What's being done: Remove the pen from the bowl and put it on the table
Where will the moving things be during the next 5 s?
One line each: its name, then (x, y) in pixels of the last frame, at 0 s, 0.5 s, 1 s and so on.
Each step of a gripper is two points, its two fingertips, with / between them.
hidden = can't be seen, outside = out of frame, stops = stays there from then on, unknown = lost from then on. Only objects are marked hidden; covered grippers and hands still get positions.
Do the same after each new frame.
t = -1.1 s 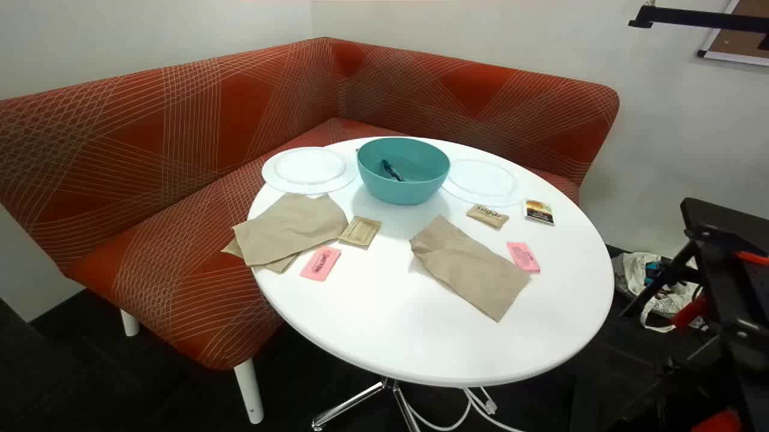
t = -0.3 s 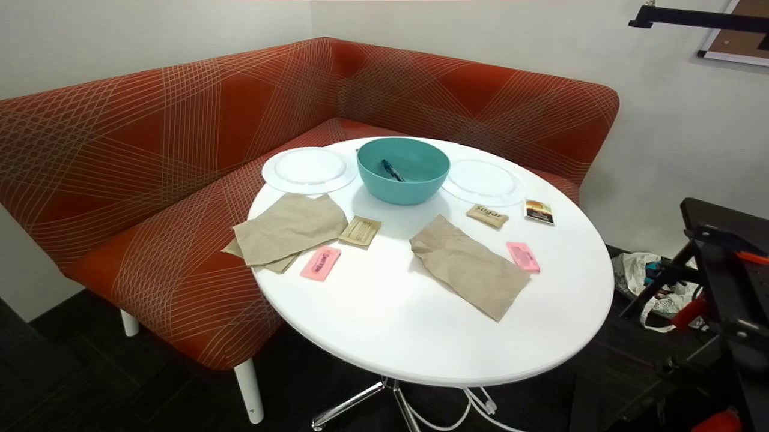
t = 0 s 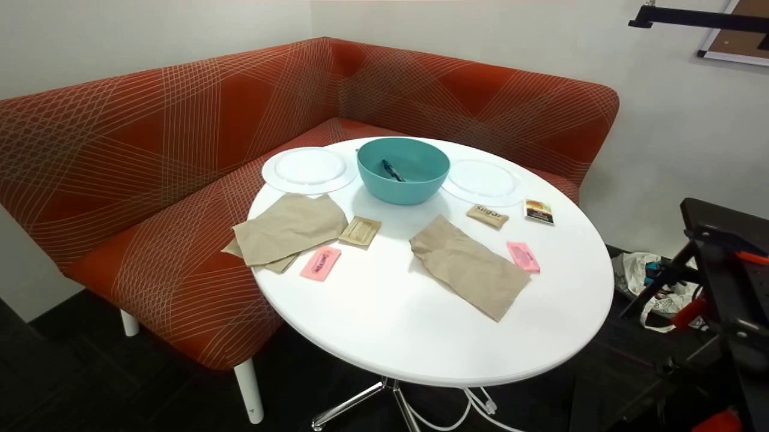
blue pen: (394, 173) (394, 173) (394, 173) (394, 173) (394, 173) (394, 173) (394, 173) (394, 173) (394, 173) (395, 171) (402, 142)
gripper: outside (534, 15)/(496, 14) (448, 81)/(396, 81) (440, 124)/(391, 128) (441, 128)/(392, 132) (438, 137)/(391, 143) (427, 148)/(382, 154) (419, 163)/(377, 171) (407, 177)/(382, 183) (395, 178)/(390, 179) (396, 140)/(391, 141)

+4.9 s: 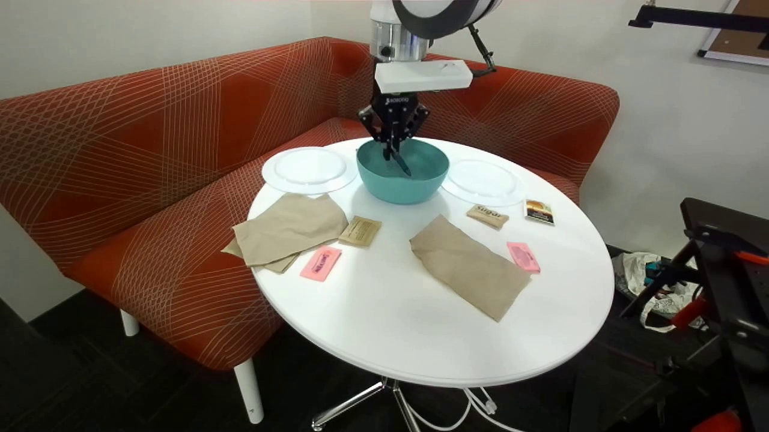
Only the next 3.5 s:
blue pen: (398, 158) (413, 97) (429, 140) (444, 191) (455, 244) (447, 277) (443, 294) (450, 288)
gripper: (394, 156)/(389, 157) (406, 98)/(399, 98) (411, 106)/(404, 107) (419, 180)/(413, 184) (431, 242)/(426, 247) (428, 270)/(423, 275) (432, 268)/(420, 282) (436, 240)/(404, 273)

